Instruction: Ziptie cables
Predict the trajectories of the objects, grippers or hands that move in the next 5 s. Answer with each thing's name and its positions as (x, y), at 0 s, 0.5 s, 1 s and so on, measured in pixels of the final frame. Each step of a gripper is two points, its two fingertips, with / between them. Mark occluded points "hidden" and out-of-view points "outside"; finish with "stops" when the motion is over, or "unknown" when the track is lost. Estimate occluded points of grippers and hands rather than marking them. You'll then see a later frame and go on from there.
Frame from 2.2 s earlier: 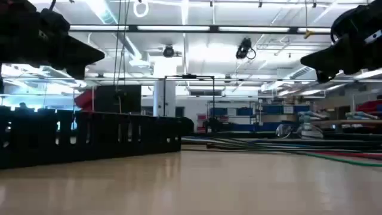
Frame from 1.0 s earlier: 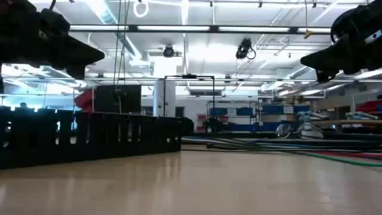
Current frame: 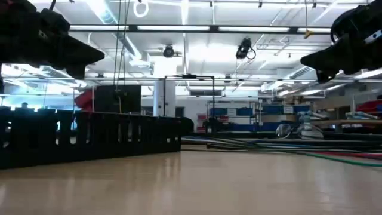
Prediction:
bundle of multicolored cables: (286, 148) (286, 148) (286, 148) (286, 148) (286, 148) (286, 148) (286, 148) (285, 146) (289, 130) (293, 90) (283, 68)
left gripper: (104, 56)/(103, 54) (104, 56)/(103, 54) (105, 42)/(104, 40) (106, 27)/(106, 25) (128, 33)/(129, 30) (130, 72)/(132, 68) (129, 99)/(133, 96) (133, 107)/(136, 104) (134, 108)/(137, 105) (134, 110)/(138, 108) (135, 114)/(138, 111)
right gripper: (300, 62)/(301, 59) (300, 62)/(301, 59) (294, 51)/(295, 48) (288, 40)/(289, 38) (253, 55)/(253, 53) (217, 89)/(215, 85) (199, 125)/(195, 121) (198, 127)/(195, 124) (214, 99)/(212, 96) (238, 58)/(236, 56) outside

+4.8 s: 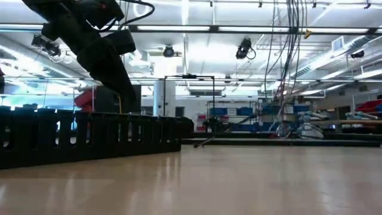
bundle of multicolored cables: (288, 63) (277, 77) (255, 100) (225, 132) (233, 138) stops
long black zip tie: (286, 145) (286, 145) (286, 145) (286, 145) (286, 145) (286, 145) (286, 145) (285, 117) (269, 89) (232, 59) (214, 47)
left gripper: (135, 114)/(138, 111) (135, 114)/(138, 111) (134, 115)/(138, 112) (133, 115)/(137, 112) (134, 115)/(137, 112) (137, 105)/(140, 102) (141, 94)/(143, 91) (144, 89)/(145, 86) (154, 68)/(154, 65) (172, 25)/(172, 22) (186, 5)/(186, 2)
right gripper: outside outside (213, 64)/(211, 62) (174, 107)/(172, 104) (198, 94)/(196, 91) (205, 121)/(202, 118) (213, 148)/(208, 146) (207, 101)/(203, 99) (203, 72)/(201, 70) outside outside

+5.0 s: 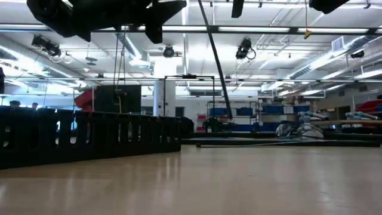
long black zip tie: (214, 47) (212, 50) (210, 48) (211, 50) (209, 50) (203, 51) (195, 50) (178, 40) (175, 25) (186, 15) (181, 30)
left gripper: (186, 5)/(186, 2) (188, 4)/(188, 1) (195, 6)/(194, 2) (197, 3)/(196, 0) (195, 2)/(194, 1) (193, 5)/(193, 2) (191, 11)/(191, 8) (181, 12)/(180, 9) (180, 9)/(180, 6) (194, 3)/(193, 0) (191, 4)/(190, 1)
right gripper: outside outside outside outside outside (206, 5)/(206, 2) (195, 11)/(196, 10) (194, 6)/(195, 4) (194, 4)/(194, 2) (193, 2)/(194, 0) outside

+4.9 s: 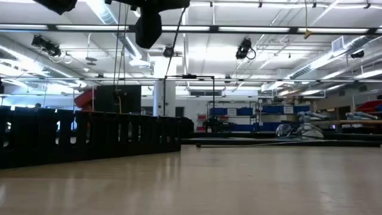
long black zip tie: (178, 27) (191, 39) (201, 47) (206, 50) (205, 51) (205, 51) (206, 52) (208, 50) (209, 46) (213, 44) (219, 48)
left gripper: (190, 5)/(189, 1) (195, 1)/(195, 0) outside outside outside outside outside outside outside (201, 15)/(200, 5) (201, 29)/(204, 17)

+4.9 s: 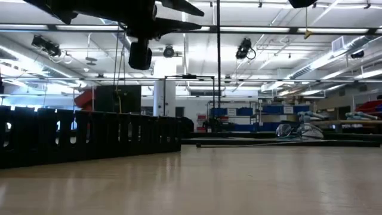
long black zip tie: (219, 47) (219, 53) (218, 53) (218, 53) (218, 53) (218, 53) (218, 53) (218, 54) (218, 55) (223, 54) (228, 54)
left gripper: (202, 27)/(204, 15) (200, 36)/(203, 24) (204, 20)/(207, 7) (204, 23)/(206, 10) (200, 36)/(203, 24) (201, 34)/(204, 22) (201, 33)/(204, 21) (213, 37)/(214, 25) (224, 40)/(224, 28) (226, 38)/(226, 27) (228, 36)/(228, 25)

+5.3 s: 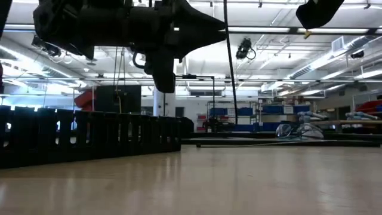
long black zip tie: (230, 55) (228, 64) (224, 60) (220, 6) (223, 2) (239, 6) (244, 49) (249, 65) (250, 54) (247, 48) (226, 57)
left gripper: (228, 36)/(227, 25) (227, 34)/(227, 22) (228, 37)/(228, 25) (229, 35)/(229, 30) (227, 26)/(227, 22) (227, 29)/(226, 24) (226, 28)/(226, 25) (228, 41)/(229, 33) (228, 55)/(230, 38) (227, 59)/(230, 38) (227, 64)/(230, 44)
right gripper: outside outside outside outside (219, 1)/(219, 0) outside (221, 11)/(219, 6) outside outside outside outside

